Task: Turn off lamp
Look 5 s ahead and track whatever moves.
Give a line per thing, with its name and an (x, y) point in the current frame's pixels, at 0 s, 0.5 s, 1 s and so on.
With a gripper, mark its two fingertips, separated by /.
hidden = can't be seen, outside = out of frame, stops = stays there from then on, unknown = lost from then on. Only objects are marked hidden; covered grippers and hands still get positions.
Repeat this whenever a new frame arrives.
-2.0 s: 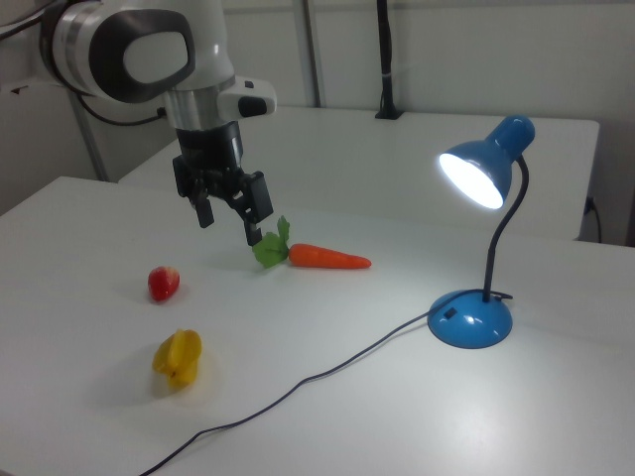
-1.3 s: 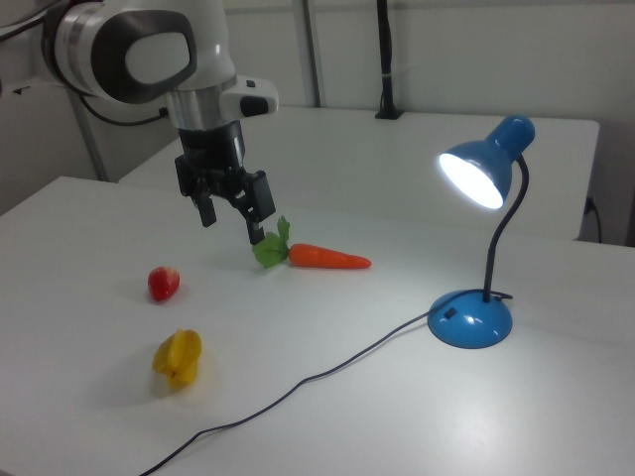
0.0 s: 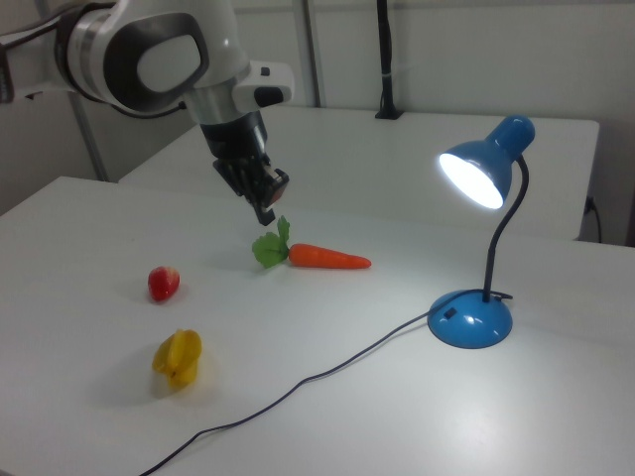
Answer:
gripper: (272, 222)/(271, 222) (333, 228)/(332, 227) (393, 240)/(393, 239) (427, 255)/(426, 255) (462, 267)/(461, 266) (469, 288)/(468, 288) (468, 299)/(468, 299) (465, 306)/(465, 306) (460, 309)/(460, 309) stops

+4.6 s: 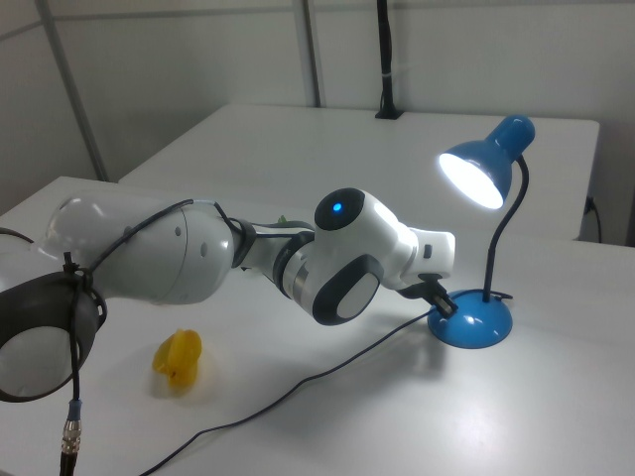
gripper: (458, 308)/(458, 308) (458, 310)/(458, 309) (458, 309)/(457, 308) (440, 285)/(440, 285) (376, 257)/(375, 256) (333, 241)/(333, 240) (299, 236)/(298, 236) (285, 240)/(262, 232) (279, 248)/(234, 231) (279, 248)/(234, 231) (274, 252)/(229, 235)

